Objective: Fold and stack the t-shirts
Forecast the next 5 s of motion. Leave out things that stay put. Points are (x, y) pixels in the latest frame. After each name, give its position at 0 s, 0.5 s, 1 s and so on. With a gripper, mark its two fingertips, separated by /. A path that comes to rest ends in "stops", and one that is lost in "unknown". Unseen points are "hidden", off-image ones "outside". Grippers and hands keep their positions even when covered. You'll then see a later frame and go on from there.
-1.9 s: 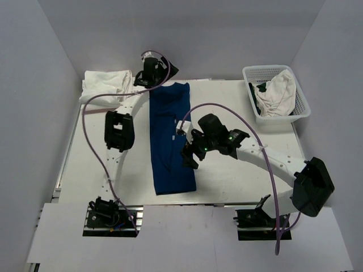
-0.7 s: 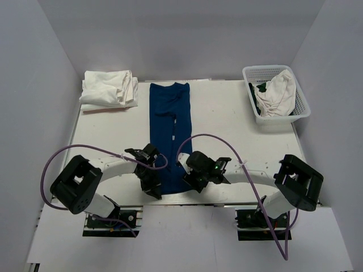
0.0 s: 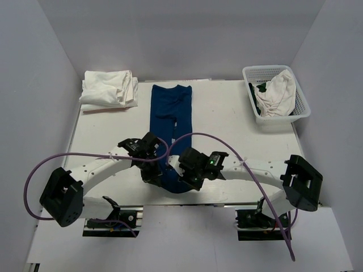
navy blue t-shirt: (172, 138) (171, 129) (171, 122) stops
robot's left gripper: (162, 185)/(162, 185) (163, 162)/(163, 162) (162, 130)/(162, 130) (161, 128)/(161, 128) (150, 127)/(165, 119) (144, 139)/(159, 130) (132, 156)/(148, 147) (131, 149)/(148, 140) (141, 156)/(156, 150) (146, 157)/(156, 153) (146, 155)/(156, 150)
robot's right gripper: (189, 188)/(189, 188) (186, 163)/(186, 163) (185, 130)/(185, 130) (185, 128)/(185, 128) (182, 124)/(197, 117) (178, 127)/(193, 122) (164, 130)/(177, 126) (170, 115)/(183, 113) (189, 149)/(202, 145) (187, 154)/(199, 149) (184, 154)/(195, 148)

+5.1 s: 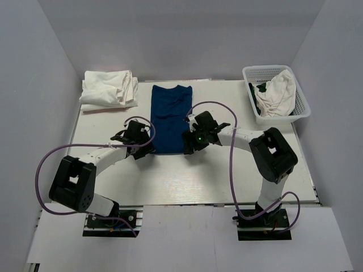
navy blue t-shirt: (171, 120) (171, 120) (175, 133) (174, 134) (175, 133) (176, 130) stops
robot's left gripper: (145, 155)/(154, 150) (152, 151)/(152, 151) (151, 158)/(151, 158) (149, 137)/(149, 137) (154, 113)/(154, 113) (159, 108)/(159, 108) (153, 108)/(166, 103) (142, 120)/(159, 113) (124, 141)/(142, 131) (135, 134)/(152, 127) (149, 131)/(165, 130)
robot's right gripper: (184, 153)/(193, 148) (189, 152)/(190, 151) (194, 160)/(194, 160) (196, 146)/(196, 146) (198, 127)/(198, 127) (199, 121)/(199, 121) (193, 117)/(206, 116) (182, 121)/(193, 117) (176, 145)/(183, 145) (179, 137)/(186, 133) (195, 126)/(208, 117)

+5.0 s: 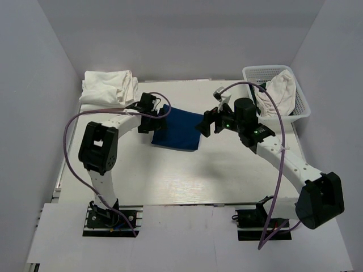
navy blue t-shirt: (178, 129) (178, 129) (176, 126) (153, 103) (132, 88) (121, 88) (111, 87) (108, 87) stops
robot's left gripper: (149, 132)/(165, 130) (159, 125)/(165, 126) (162, 123)/(162, 123) (146, 89)/(146, 89) (123, 74)/(123, 74) (109, 66)/(109, 66) (91, 71)/(91, 71) (81, 83)/(97, 81) (76, 71)/(94, 66) (117, 106)/(134, 101) (133, 133)/(151, 127)
robot's right gripper: (195, 126)/(207, 117) (201, 128)/(215, 120) (204, 131)/(218, 123) (208, 128)/(223, 120) (206, 126)/(221, 119) (200, 121)/(215, 113) (195, 119)/(210, 112) (193, 118)/(206, 112) (195, 117)/(209, 110) (206, 133)/(221, 127) (214, 142)/(229, 137)

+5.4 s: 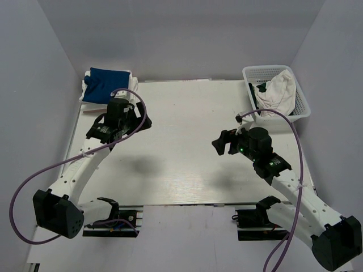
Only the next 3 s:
robot's left gripper: (133, 127)/(150, 122) (122, 96)/(140, 91) (101, 81)/(116, 76) (90, 80)/(104, 73) (82, 83)/(95, 75) (81, 80)/(95, 71) (120, 109)/(134, 101)
robot's right gripper: (213, 141)/(228, 137) (208, 144)/(223, 139) (203, 136)/(217, 131) (202, 133)/(216, 129) (199, 130)/(214, 126) (204, 134)/(218, 128) (207, 140)/(221, 136)

